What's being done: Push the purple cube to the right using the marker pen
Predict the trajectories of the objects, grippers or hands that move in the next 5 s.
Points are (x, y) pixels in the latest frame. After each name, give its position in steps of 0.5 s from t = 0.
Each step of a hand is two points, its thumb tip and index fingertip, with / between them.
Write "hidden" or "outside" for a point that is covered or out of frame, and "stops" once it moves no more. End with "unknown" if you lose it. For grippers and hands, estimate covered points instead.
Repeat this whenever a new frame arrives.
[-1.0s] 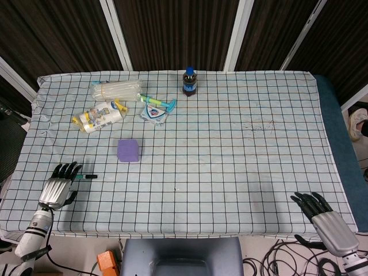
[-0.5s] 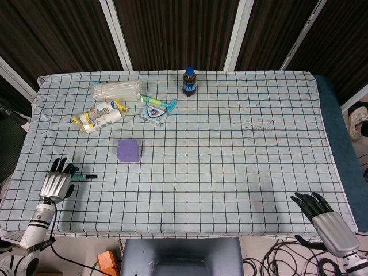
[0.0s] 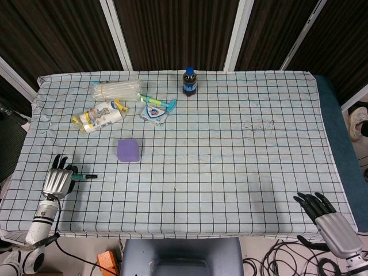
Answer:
purple cube: (128, 150) (128, 150) (128, 150) (128, 150) (128, 150) (140, 149) (166, 151) (182, 152) stops
green marker pen with black cap: (81, 177) (82, 177) (83, 175) (88, 166) (96, 156) (114, 150) (141, 153) (159, 158) (126, 163) (101, 172) (101, 172)
left robot hand: (74, 181)/(76, 171) (76, 179)/(78, 173) (77, 178)/(78, 172) (82, 169)/(82, 163) (91, 159)/(91, 153) (109, 154)/(110, 147) (136, 156)/(138, 150) (154, 160)/(156, 154) (120, 166)/(122, 158) (92, 176)/(95, 160) (89, 178)/(92, 153)
right robot hand: (298, 236)/(294, 197) (300, 237)/(296, 197) (300, 237)/(296, 197) (299, 237)/(295, 197) (300, 236)/(297, 196) (301, 235)/(297, 196) (302, 235)/(300, 195) (305, 236)/(302, 195) (302, 237)/(299, 197) stops

